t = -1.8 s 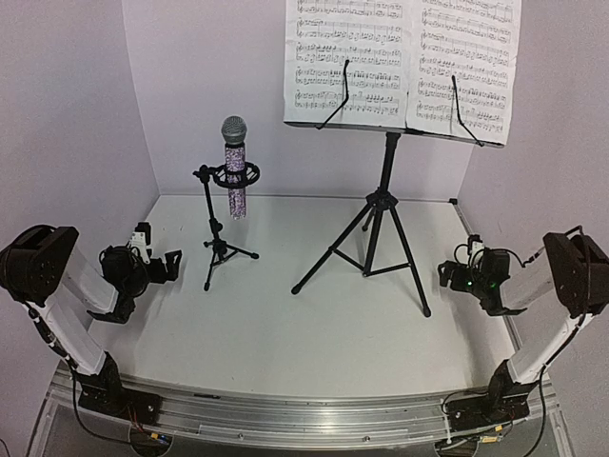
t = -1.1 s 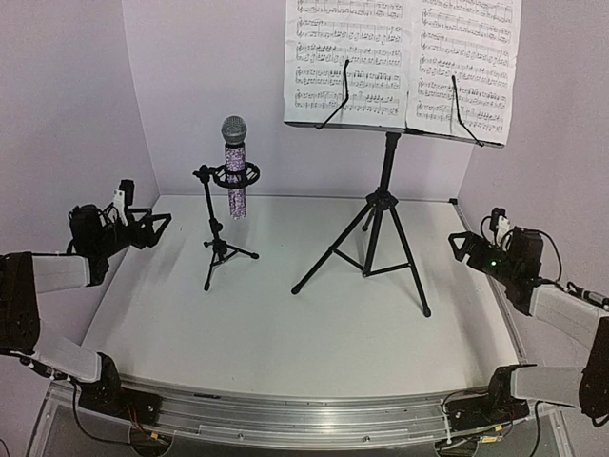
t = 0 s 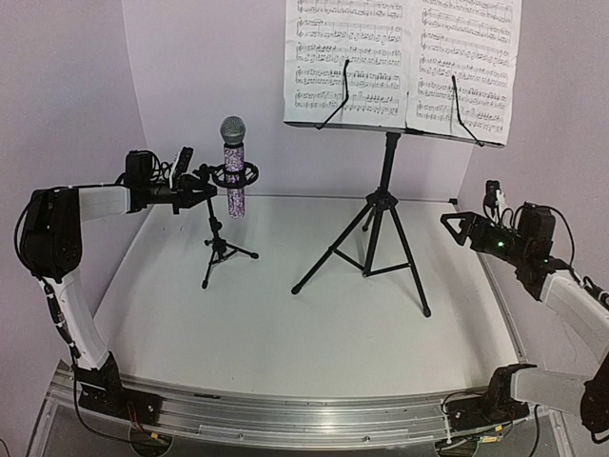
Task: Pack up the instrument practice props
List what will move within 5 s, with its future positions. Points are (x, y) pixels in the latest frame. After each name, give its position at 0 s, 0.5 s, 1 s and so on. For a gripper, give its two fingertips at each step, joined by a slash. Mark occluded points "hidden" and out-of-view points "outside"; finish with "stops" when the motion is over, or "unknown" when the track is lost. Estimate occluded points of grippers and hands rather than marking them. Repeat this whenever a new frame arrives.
glittery purple microphone: (234, 166) (231, 166) (229, 171) (227, 174) (225, 175) (225, 175) (223, 179) (221, 184) stops
small black tripod microphone stand: (222, 217) (217, 225) (215, 232) (214, 234) (214, 234) (213, 234) (213, 236) stops
robot's left gripper: (215, 190)/(215, 191) (206, 196)/(208, 197) (202, 211)/(204, 212) stops
robot's right gripper: (442, 218)/(460, 223) (403, 191)/(425, 196) (307, 243)/(336, 236) (207, 264)/(229, 265) (211, 251)/(219, 260) (208, 248)/(213, 255) (212, 251)/(214, 253) (214, 254)/(216, 251) (214, 258)/(221, 247) (209, 265)/(226, 265) (207, 243)/(211, 259)

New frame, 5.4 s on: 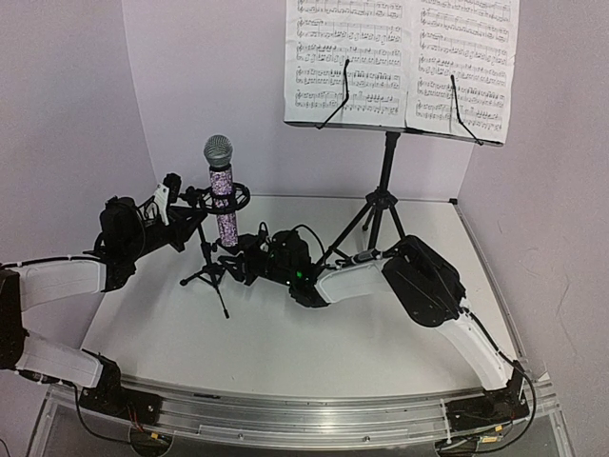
robot's right gripper: (221, 241)/(223, 257) (221, 236)/(222, 251) (220, 243)/(221, 259) (217, 241)/(218, 259) (214, 242)/(215, 254) (216, 244)/(216, 251) (217, 247)/(219, 251) (218, 255)/(220, 252) (218, 265)/(227, 250) (215, 261)/(226, 262) (215, 248)/(220, 263)

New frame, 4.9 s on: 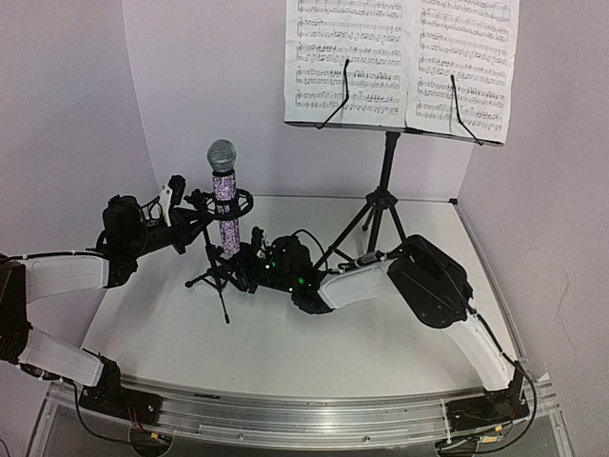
glittery purple microphone: (226, 194) (225, 193) (225, 193) (225, 193) (225, 193) (225, 195) (226, 200) (226, 213) (227, 228) (233, 238) (237, 229)
small black tripod microphone stand: (218, 244) (216, 243) (216, 243) (216, 243) (216, 243) (217, 244) (218, 247) (218, 253) (217, 261) stops
robot's left gripper: (209, 215)/(210, 217) (207, 215)/(209, 216) (207, 215)/(209, 216) (207, 215)/(209, 216) (207, 215)/(209, 216) (208, 215)/(209, 216) (209, 217)/(211, 218) (212, 230)/(213, 232) (208, 239)/(213, 246) (203, 246)/(209, 254) (203, 252)/(207, 257)
robot's right gripper: (215, 252)/(222, 267) (218, 244)/(219, 258) (222, 243)/(222, 248) (222, 244)/(223, 255) (217, 244)/(218, 252) (216, 248)/(218, 251) (215, 254)/(218, 250) (216, 283)/(229, 259) (224, 313)/(238, 290) (228, 292)/(244, 271) (220, 220)/(248, 202)

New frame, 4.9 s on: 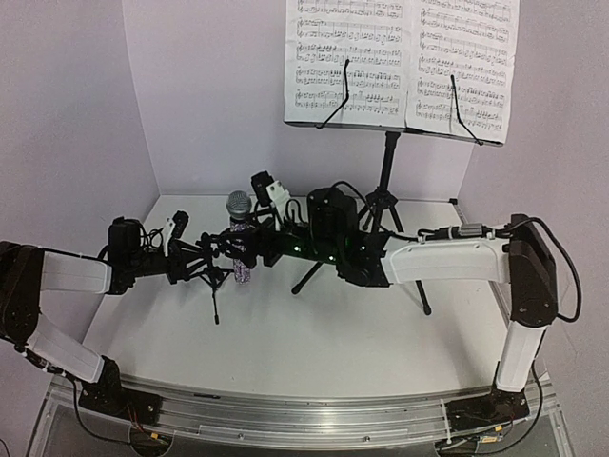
glittery purple microphone: (241, 235) (227, 213) (219, 210) (218, 209) (218, 209) (217, 208) (219, 207) (221, 205) (221, 205) (218, 167) (203, 141)
small black tripod microphone stand: (221, 267) (214, 261) (214, 259) (214, 259) (215, 259) (217, 259) (224, 258) (232, 256) (233, 256) (228, 247) (226, 249)
robot's left gripper: (204, 252)/(208, 258) (204, 251)/(209, 257) (204, 250)/(210, 258) (205, 248)/(210, 256) (206, 248)/(211, 256) (205, 245)/(212, 256) (216, 246)/(223, 259) (230, 246)/(233, 253) (234, 247)/(236, 251) (229, 246)/(231, 250) (227, 246)/(228, 251)
robot's right gripper: (222, 239)/(247, 220) (218, 217)/(249, 198) (207, 207)/(238, 190) (203, 199)/(233, 181) (208, 197)/(222, 188) (204, 199)/(215, 190) (203, 195)/(214, 187) (210, 194)/(222, 188) (209, 194)/(221, 188) (206, 155)/(219, 148) (195, 137)/(209, 127)

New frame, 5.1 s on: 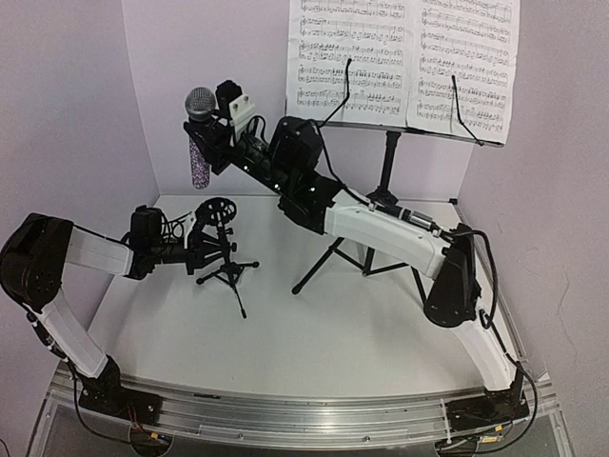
glittery purple microphone: (200, 136) (197, 109) (197, 144) (195, 181) (212, 210) (213, 207) (208, 206) (192, 227) (153, 269) (144, 272) (142, 268)
small black tripod microphone stand: (226, 249) (207, 236) (190, 218) (187, 208) stops
robot's left gripper: (225, 246)/(227, 250) (205, 232)/(207, 236) (187, 206)/(191, 208) (181, 205)/(193, 209) (182, 207)/(194, 219) (204, 215)/(204, 237) (209, 221)/(210, 226) (171, 252)/(180, 256) (135, 296)/(145, 298) (137, 278)/(148, 278) (129, 273)/(152, 272)
robot's right gripper: (189, 124)/(202, 113) (197, 82)/(213, 71) (180, 138)/(192, 126) (178, 159)/(190, 147) (195, 197)/(207, 187) (203, 186)/(216, 181) (199, 181)/(212, 179) (205, 238)/(236, 225) (208, 240)/(242, 223) (210, 238)/(246, 221) (209, 248)/(241, 226)

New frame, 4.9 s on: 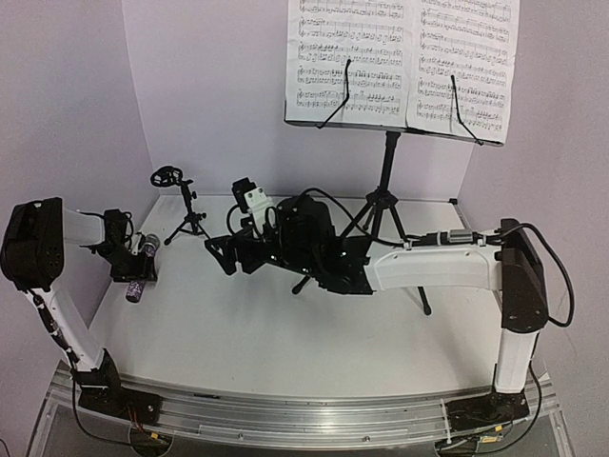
black music stand with sheet music: (393, 143) (393, 143) (393, 143) (392, 142) (390, 141) (356, 142) (318, 143) stops
robot's left gripper: (133, 280)/(155, 279) (130, 226)/(150, 224) (223, 193)/(234, 208) (312, 245)/(322, 265) (325, 259)/(326, 261) (283, 269)/(285, 272) (266, 275)/(268, 279) (254, 264)/(262, 287) (208, 215)/(215, 239) (162, 83)/(175, 87) (179, 48)/(197, 40)
robot's right gripper: (208, 244)/(242, 224) (239, 247)/(270, 222) (340, 265)/(373, 246) (392, 254)/(423, 243) (389, 240)/(396, 236) (346, 241)/(348, 239) (326, 247)/(330, 243) (315, 267)/(342, 247) (337, 300)/(361, 277) (238, 161)/(262, 154) (242, 63)/(272, 73)

